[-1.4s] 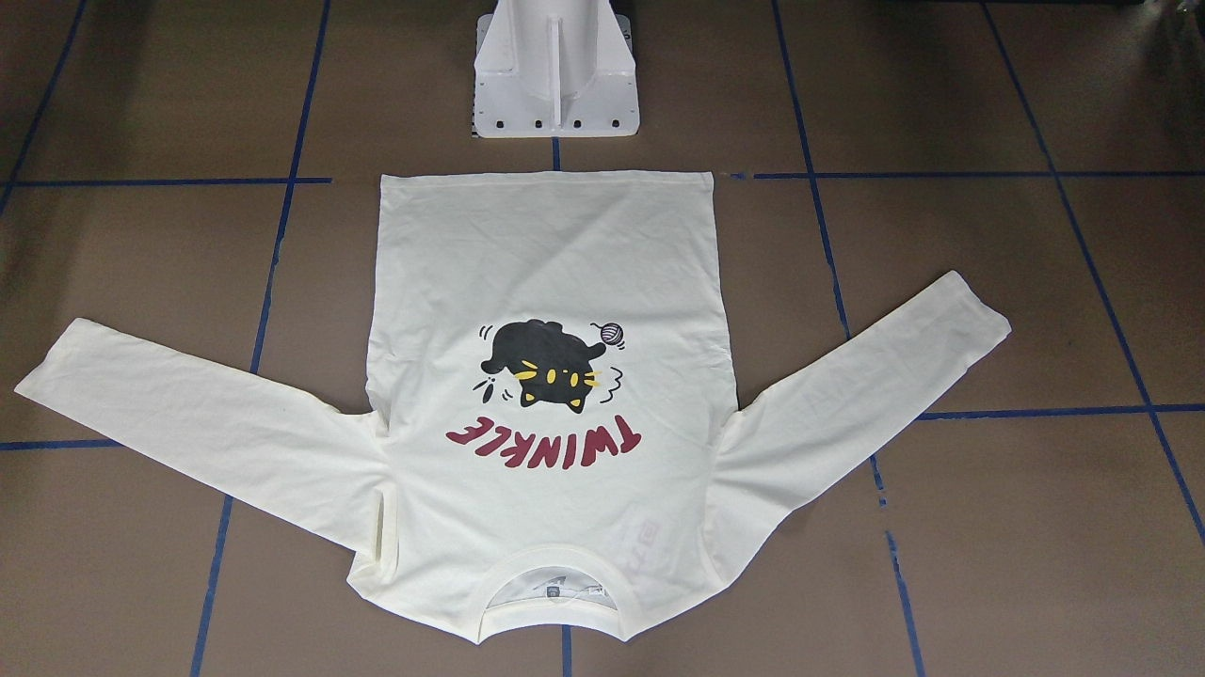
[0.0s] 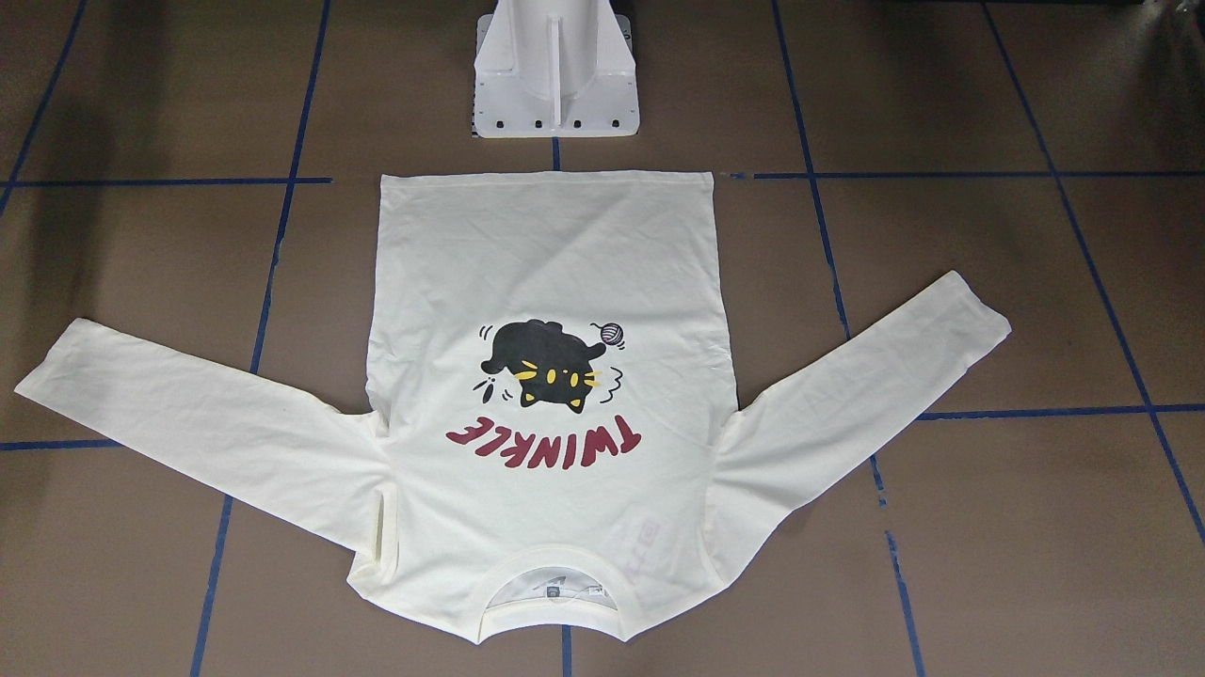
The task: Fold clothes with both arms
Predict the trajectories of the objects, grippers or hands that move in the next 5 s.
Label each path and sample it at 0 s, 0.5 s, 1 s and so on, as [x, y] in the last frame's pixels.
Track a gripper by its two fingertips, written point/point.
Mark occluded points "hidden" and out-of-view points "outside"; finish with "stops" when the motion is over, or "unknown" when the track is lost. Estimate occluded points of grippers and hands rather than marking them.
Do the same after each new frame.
white long-sleeve cat shirt: [542, 406] [542, 406] [542, 406] [542, 406] [542, 406] [543, 406] [544, 406] [560, 408] [577, 410] [590, 406] [590, 405]
robot's right gripper: outside [31, 345]/outside [67, 354]/outside [81, 354]/[10, 364] [85, 354]/[23, 363] [68, 360]/[61, 362] [87, 366]/[86, 366] [199, 410]/[197, 411] [389, 441]/[388, 442] [674, 377]/[672, 378] [703, 359]/[702, 360]

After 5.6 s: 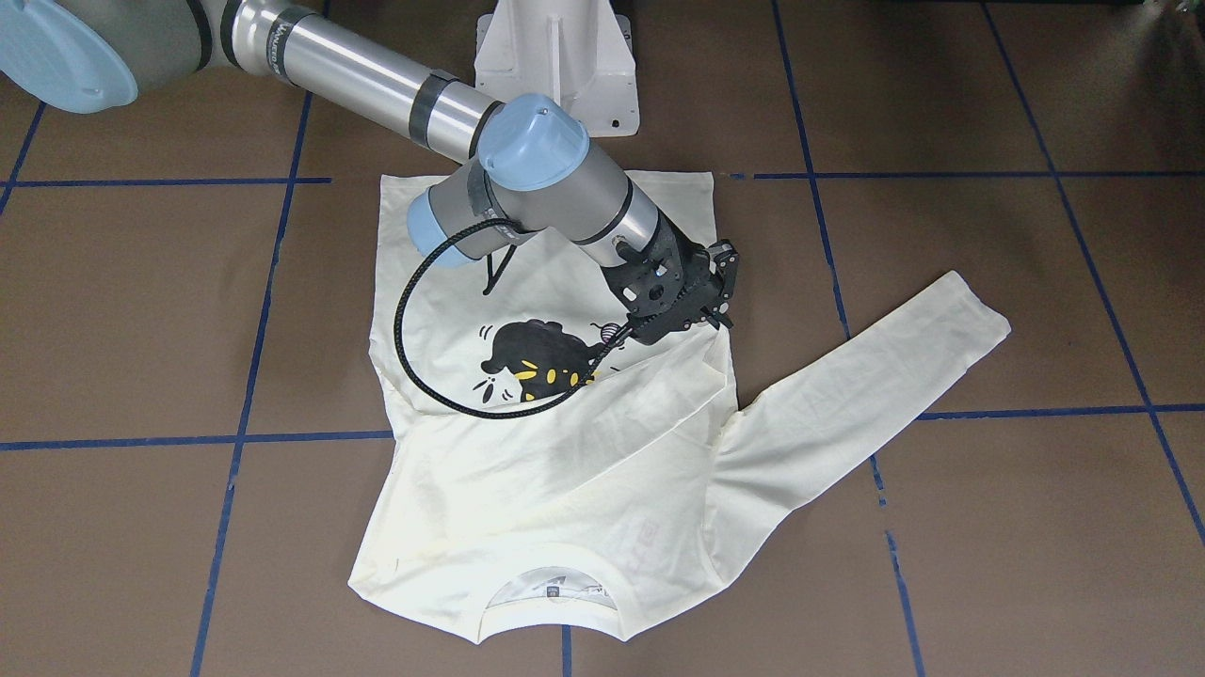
robot's left gripper: outside outside outside outside [1176, 327]/[1117, 330] [1040, 283]/[990, 297] [1012, 294]/[965, 313] [1015, 300]/[966, 319] [1005, 306]/[970, 320] [993, 312]/[976, 319] [977, 315]/[976, 315]
robot's right gripper: [730, 327]/[729, 328] [737, 319]/[736, 320] [756, 312]/[731, 330] [769, 301]/[700, 337] [614, 364]/[531, 378] [311, 423]/[220, 438] [230, 426]/[139, 444] [230, 423]/[140, 441] [230, 422]/[140, 440] stops

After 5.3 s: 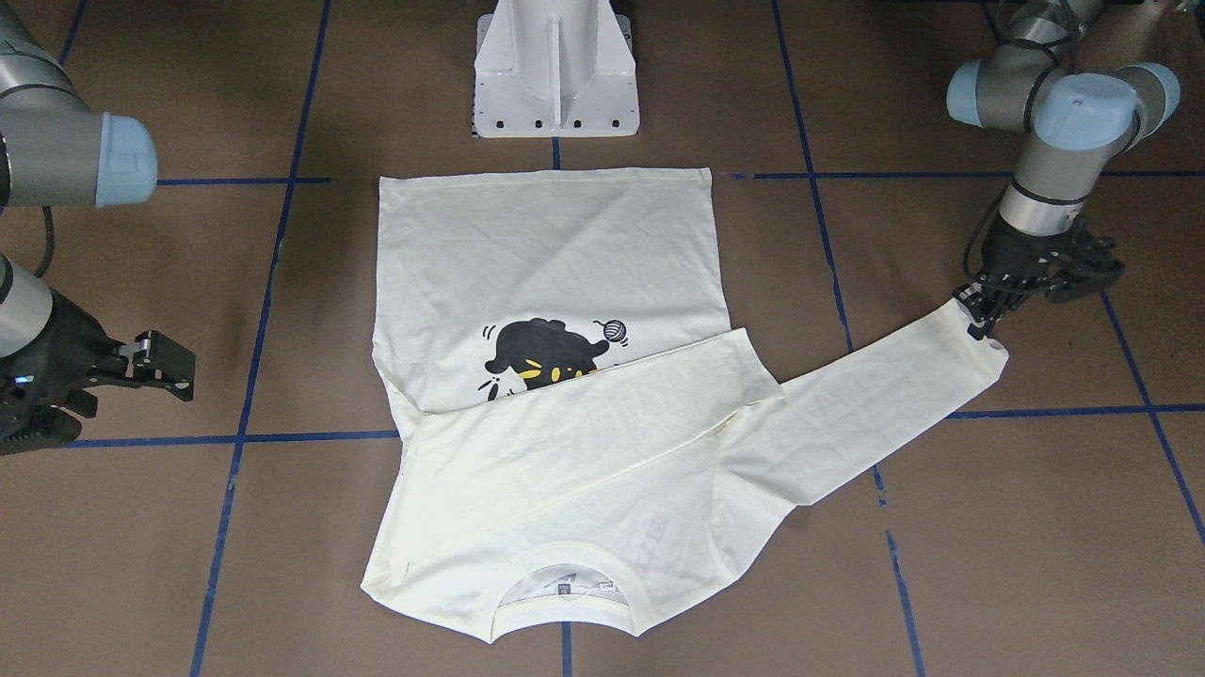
white long-sleeve cat shirt: [599, 406] [582, 407] [566, 408] stops
robot's left gripper: [976, 339]/[975, 340] [913, 399]/[911, 400] [698, 353]/[696, 353] [516, 356]/[513, 356] [428, 400]/[423, 401] [445, 386]/[376, 388] [524, 378]/[451, 378] [693, 278]/[619, 268] [732, 239]/[657, 226] stops
robot's right gripper: [189, 394]/[100, 410] [127, 346]/[41, 358] [114, 343]/[31, 354] [116, 350]/[34, 359] [123, 358]/[41, 366] [162, 368]/[83, 377] [254, 350]/[181, 356] [382, 255]/[320, 255] [429, 200]/[373, 198] [431, 194]/[376, 191] [419, 197]/[366, 193]

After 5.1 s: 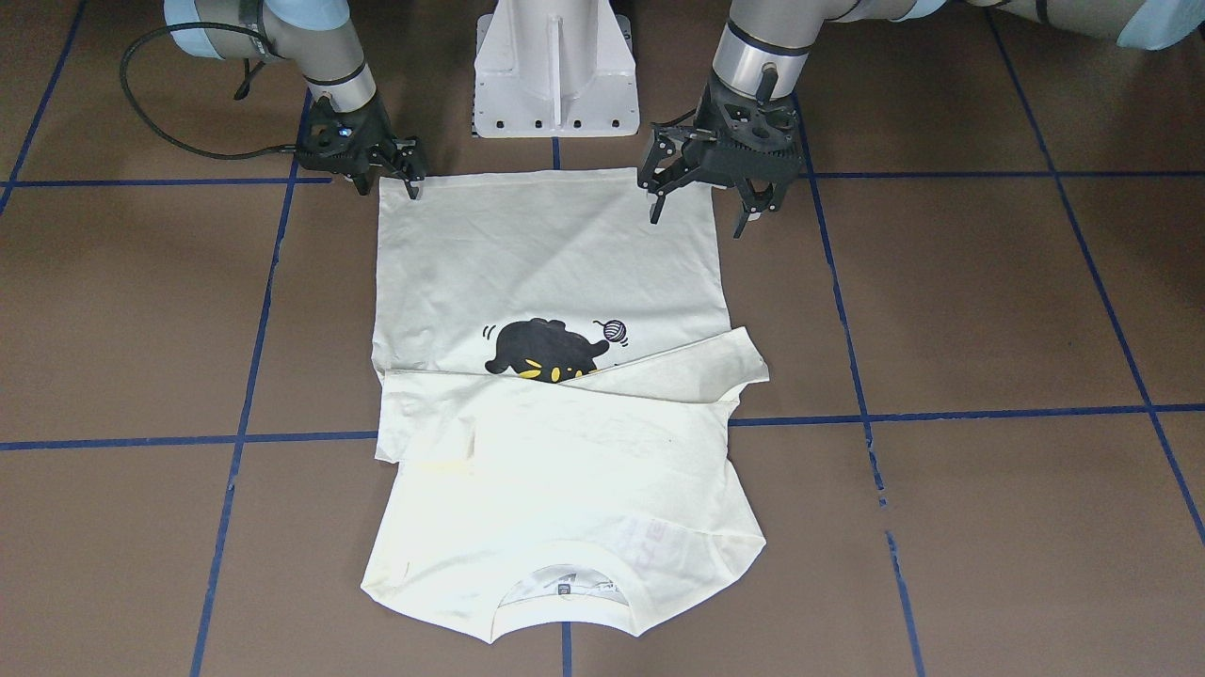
white long-sleeve cat shirt: [559, 404] [559, 404] [559, 404] [559, 404] [559, 404] [559, 404] [559, 404] [559, 404] [559, 404] [557, 377] [553, 326]
robot's left gripper: [729, 237]/[654, 223] [730, 238]/[656, 224] [737, 238]/[666, 227] [766, 212]/[708, 213] [731, 175]/[688, 184] [722, 182]/[684, 191] [722, 184]/[689, 192] [715, 182]/[687, 189] [699, 184]/[696, 185] [695, 171]/[694, 171] [685, 99]/[684, 99]
robot's right gripper: [418, 197]/[368, 193] [397, 200]/[390, 199] [397, 192]/[396, 192] [400, 187]/[399, 187] [405, 187]/[404, 187] [404, 186]/[403, 186] [402, 186]/[401, 186] [403, 185]/[402, 185] [402, 186]/[401, 186] [393, 181]/[392, 181] [373, 116]/[372, 116]

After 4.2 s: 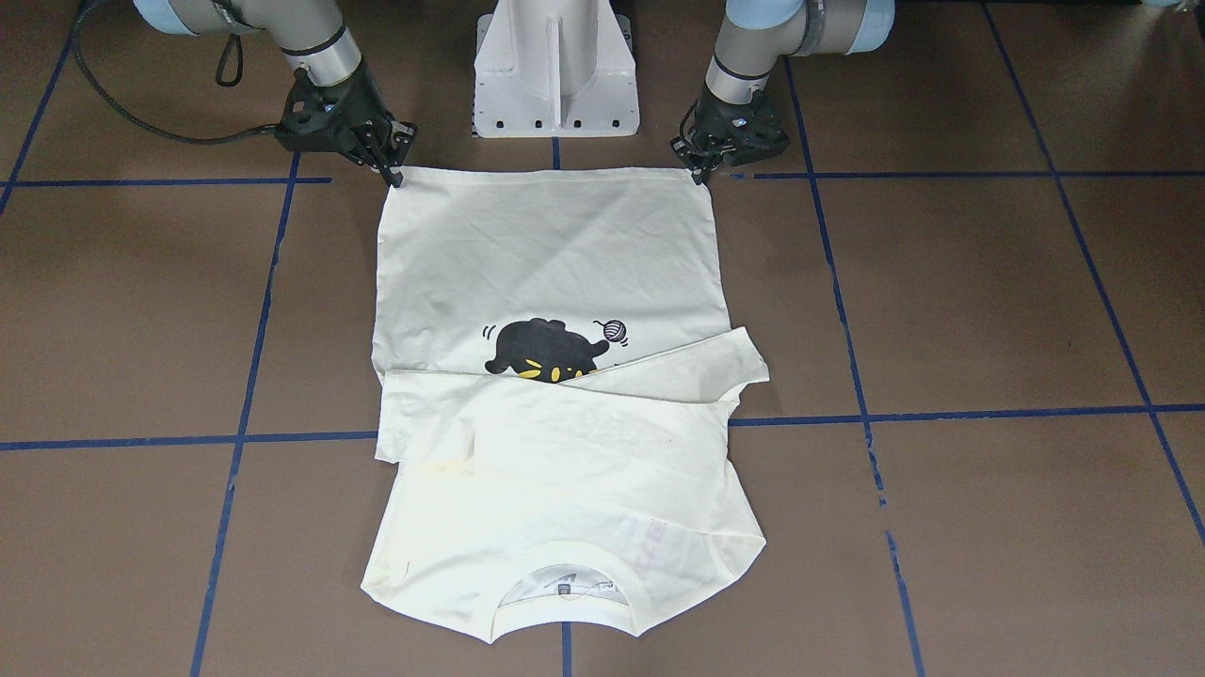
white long-sleeve cat shirt: [559, 404] [555, 353] [551, 302] [552, 298] [556, 334] [560, 369] [562, 379] stops
robot's left gripper: [697, 183]/[696, 183] [693, 146]/[691, 146] [685, 66]/[683, 66] [687, 66]/[685, 66] [722, 155]/[720, 155] [771, 252]/[769, 252] [777, 355]/[775, 355] [779, 403]/[777, 403] [775, 416]/[773, 416] [793, 410]/[752, 417] [820, 407]/[754, 417]
robot's right gripper: [400, 186]/[399, 186] [384, 159]/[383, 159] [361, 85]/[360, 85] [376, 95]/[375, 95] [351, 194]/[350, 194] [343, 324]/[342, 324] [363, 440]/[362, 440] [382, 470]/[381, 470] [385, 473]/[383, 473] [406, 465]/[366, 465] [421, 413]/[355, 418]

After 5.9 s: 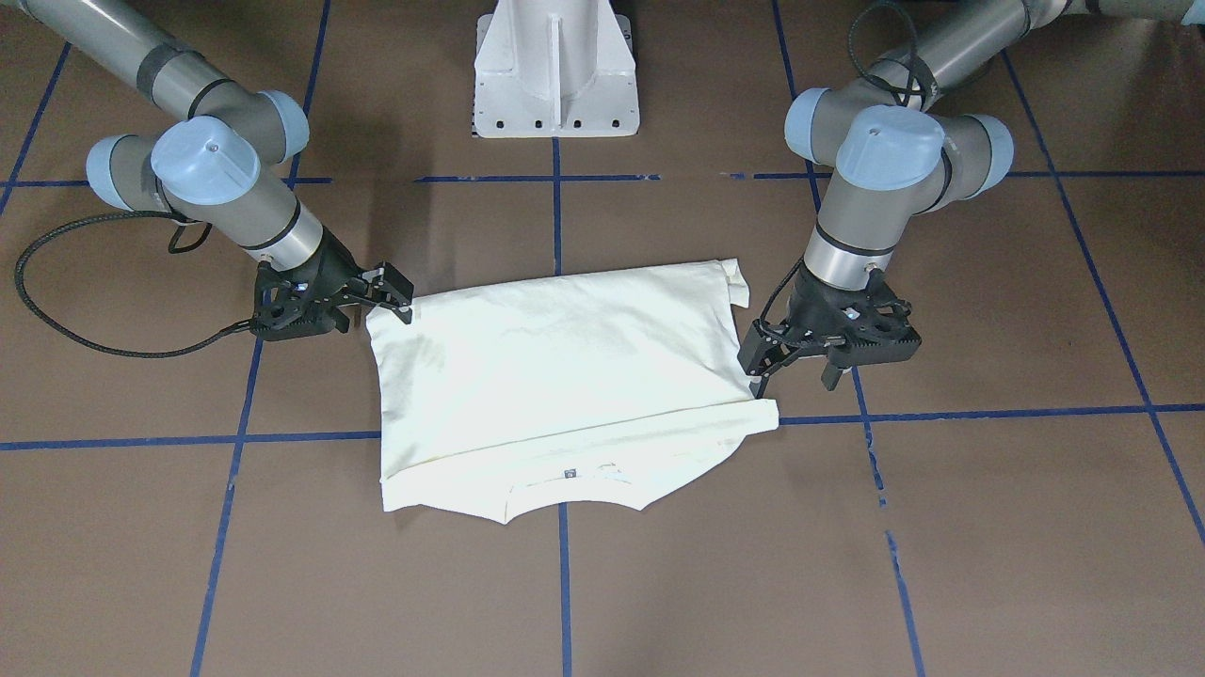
white long-sleeve cat shirt: [565, 387] [558, 380] [551, 372] [530, 349] [481, 291] [473, 280] stops
robot's left gripper: [823, 391]/[756, 397] [821, 388]/[754, 394] [795, 372]/[732, 382] [747, 345]/[685, 352] [714, 330]/[653, 332] [694, 310]/[633, 307] [695, 267]/[641, 269] [670, 230]/[623, 241] [666, 241]/[623, 252] [652, 255]/[630, 261] [657, 278]/[654, 279]
robot's right gripper: [410, 321]/[352, 330] [400, 324]/[386, 326] [388, 303]/[387, 303] [384, 247]/[383, 247] [379, 144]/[377, 144] [399, 126]/[378, 131] [425, 161]/[370, 174] [431, 189]/[376, 200] [429, 196]/[374, 207] stops

